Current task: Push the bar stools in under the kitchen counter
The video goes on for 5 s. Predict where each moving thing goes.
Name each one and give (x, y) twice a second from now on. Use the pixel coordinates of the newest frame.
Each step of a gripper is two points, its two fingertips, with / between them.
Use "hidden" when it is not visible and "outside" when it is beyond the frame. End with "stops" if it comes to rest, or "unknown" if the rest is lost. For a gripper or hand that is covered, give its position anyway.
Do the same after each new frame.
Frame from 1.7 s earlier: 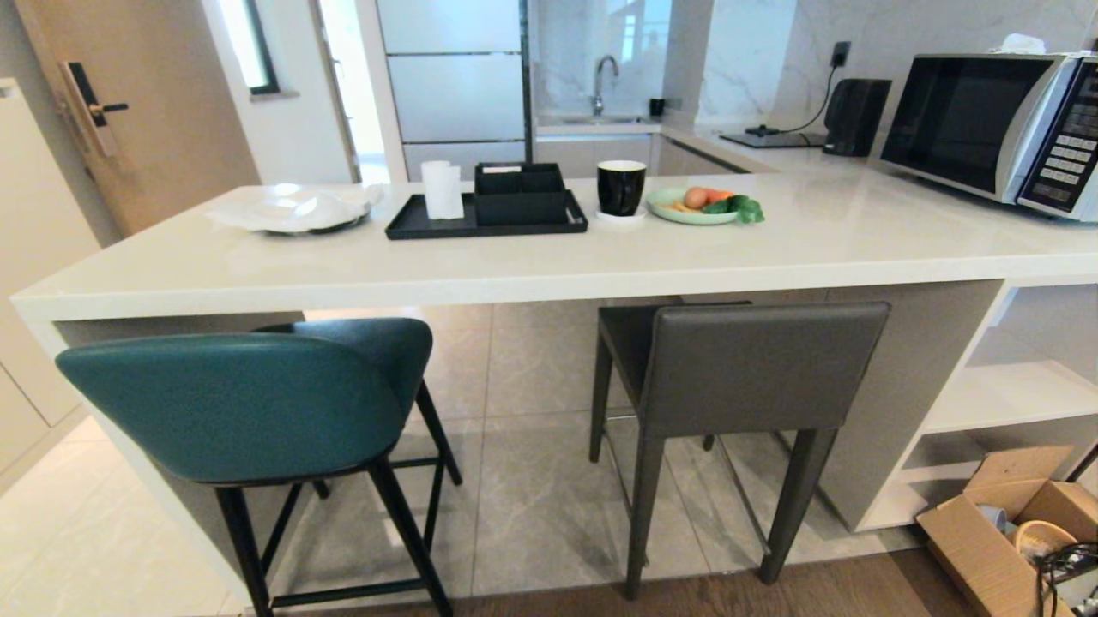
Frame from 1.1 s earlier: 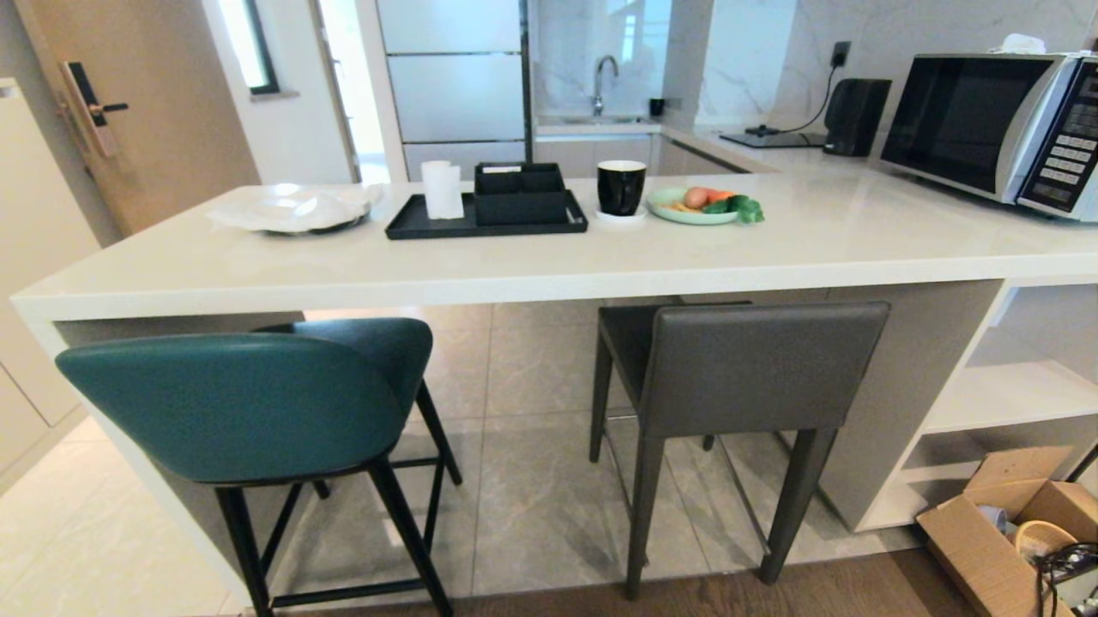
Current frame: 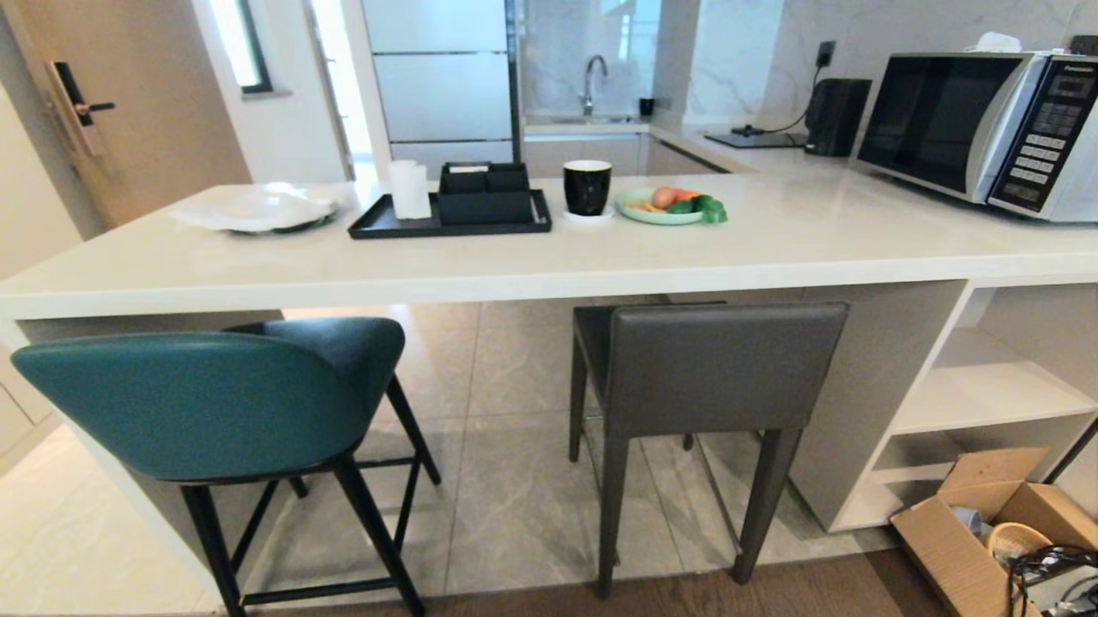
gray leather bar stool: (705, 411) (653, 412) (601, 413) (558, 413) (554, 410) (555, 385) (555, 370) (556, 391) (560, 430) (565, 463) (566, 471)

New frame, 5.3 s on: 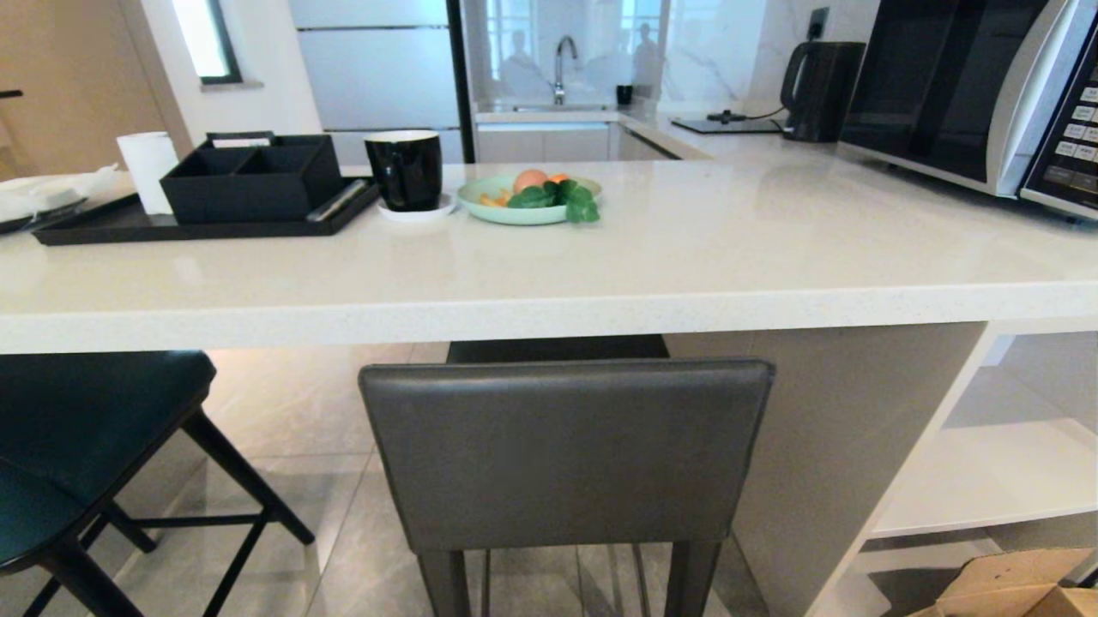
robot's left gripper: outside outside outside outside (18, 522)/(113, 583) (246, 523)/outside (323, 456)/(364, 520) (353, 431)/(395, 482) (375, 434)/(413, 478) (386, 403)/(420, 442) (407, 409)/(437, 452)
robot's right gripper: outside outside outside outside (1064, 536)/outside (923, 570)/(964, 486) (835, 515)/(871, 442) (776, 476)/(813, 418) (751, 475)/(787, 419) (731, 478)/(767, 426) (714, 453)/(746, 402)

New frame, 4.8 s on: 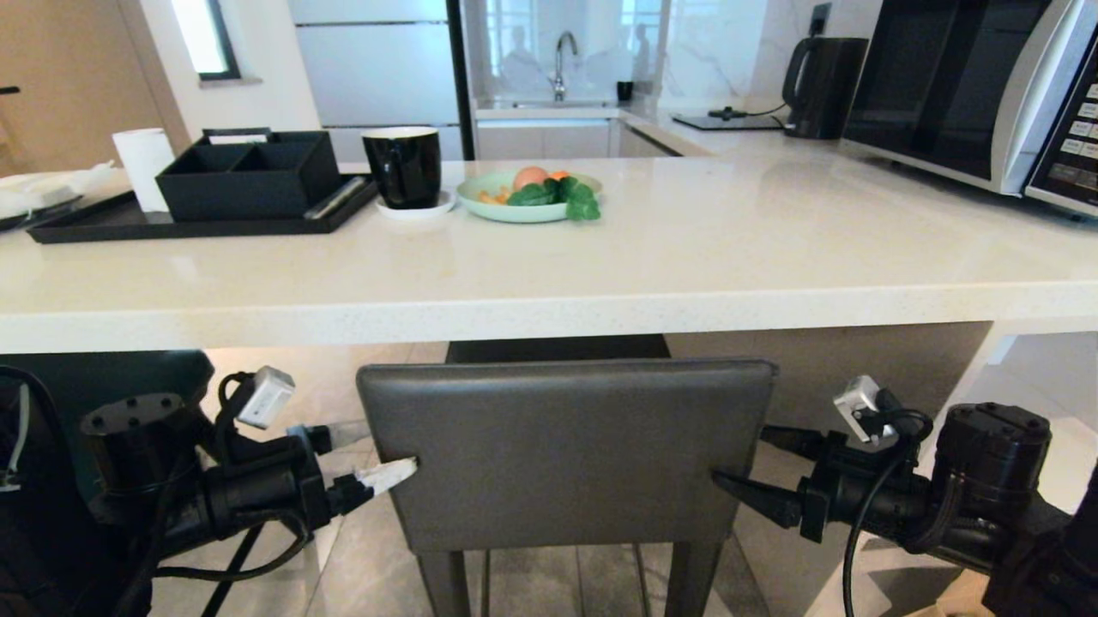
robot's left gripper: (398, 406)/(429, 448) (422, 411)/(448, 458) (420, 412)/(446, 459) (439, 413)/(468, 471) (441, 414)/(472, 471) (442, 415)/(473, 472) (445, 417)/(477, 476) (447, 425)/(480, 486) (451, 426)/(485, 488) (457, 427)/(491, 491) (484, 439)/(519, 512)
robot's right gripper: (720, 460)/(753, 410) (698, 458)/(728, 405) (688, 464)/(717, 409) (681, 470)/(710, 414) (680, 470)/(708, 415) (680, 471)/(708, 415) (681, 472)/(709, 416) (682, 476)/(710, 419) stops

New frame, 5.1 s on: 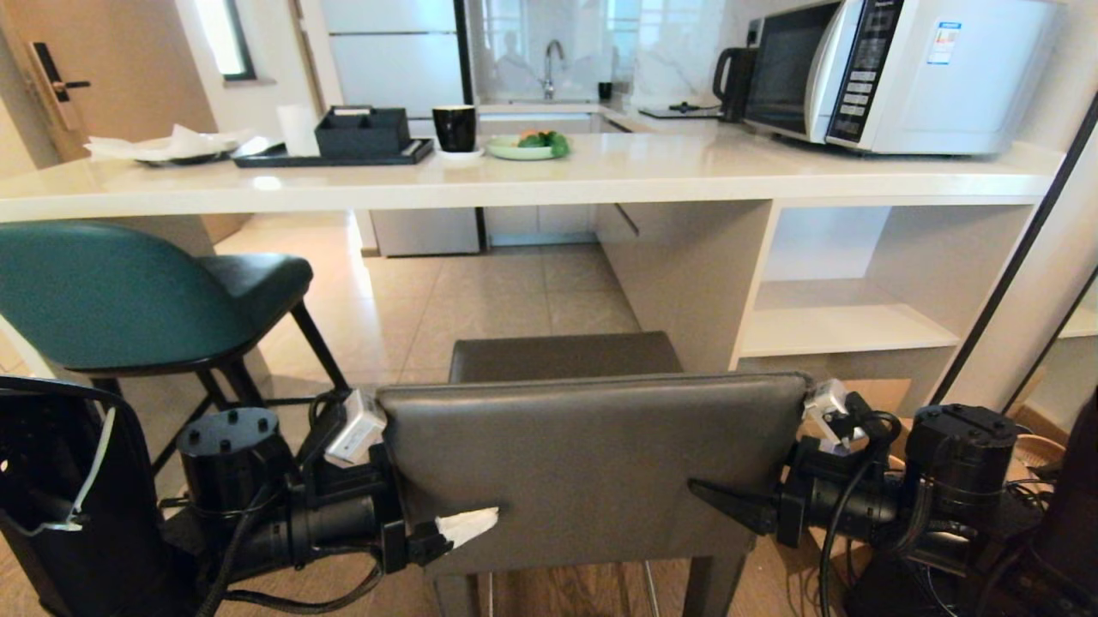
robot's left gripper: (489, 439)/(524, 512) (471, 429)/(511, 490) (442, 433)/(484, 495) (411, 452)/(452, 519) (339, 428)/(389, 480) (122, 380)/(225, 377) (49, 353)/(180, 331) outside/(76, 334) outside outside outside
robot's right gripper: (688, 478)/(718, 422) (690, 481)/(721, 424) (718, 462)/(749, 411) (766, 453)/(796, 407) (819, 441)/(858, 405) (924, 372)/(1019, 373) (1027, 313)/outside outside outside outside outside

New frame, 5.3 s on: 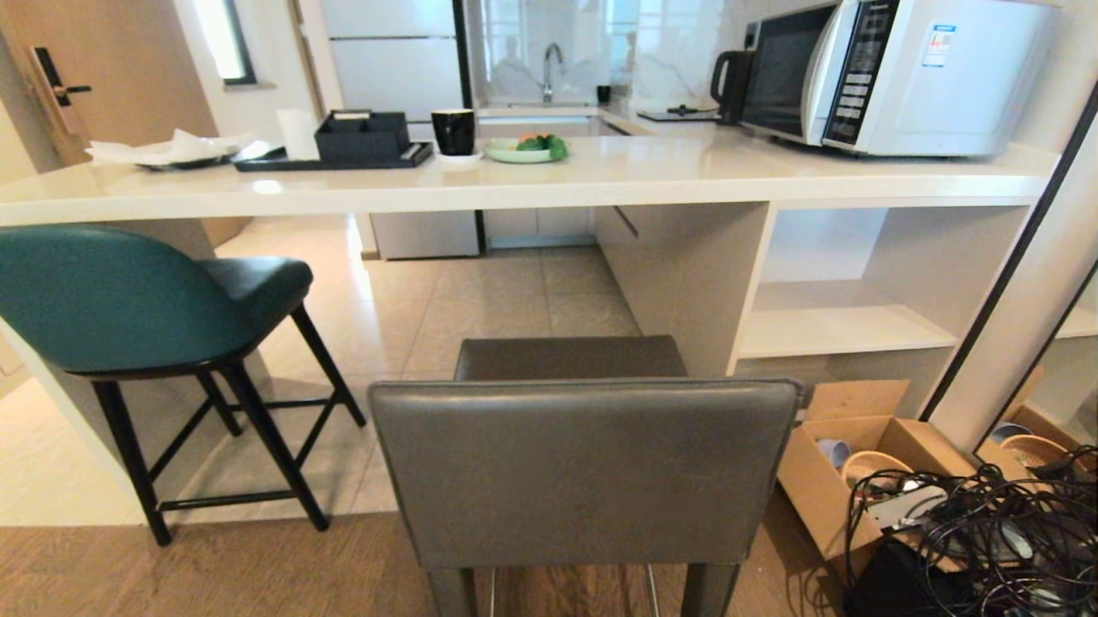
gray leather bar stool: (585, 476) (585, 476) (585, 476) (585, 476) (585, 476) (585, 476) (583, 471) (580, 462) (581, 457) (660, 457) (742, 458)

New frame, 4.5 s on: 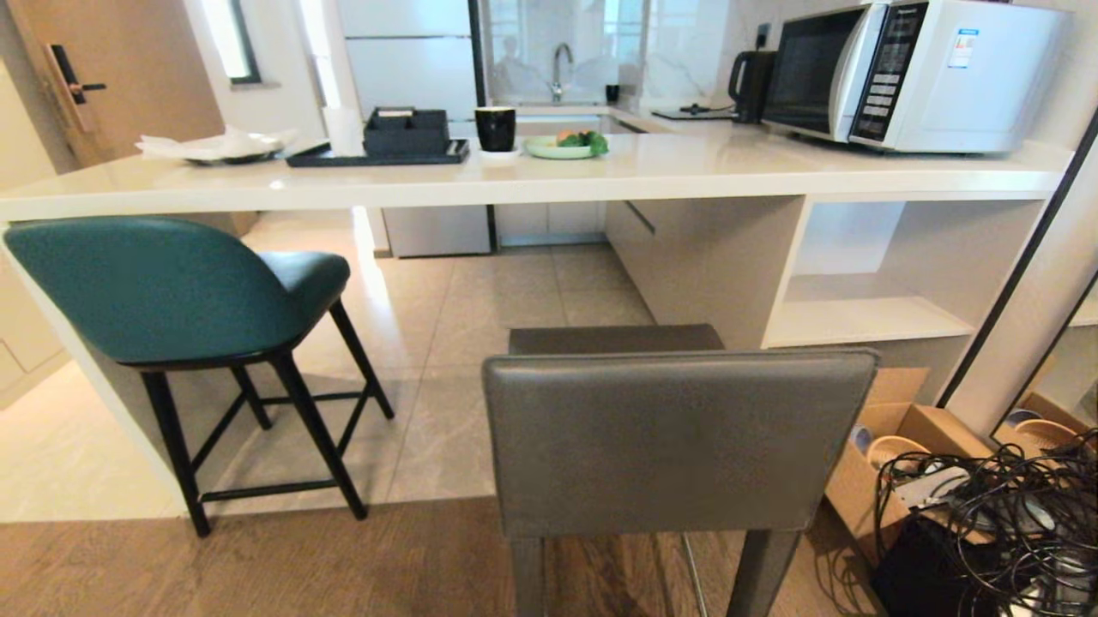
gray leather bar stool: (666, 458) (748, 458) (804, 458) (858, 458) (901, 457) (933, 455) (955, 452) (969, 448) (981, 459) (1007, 490) (1024, 516)

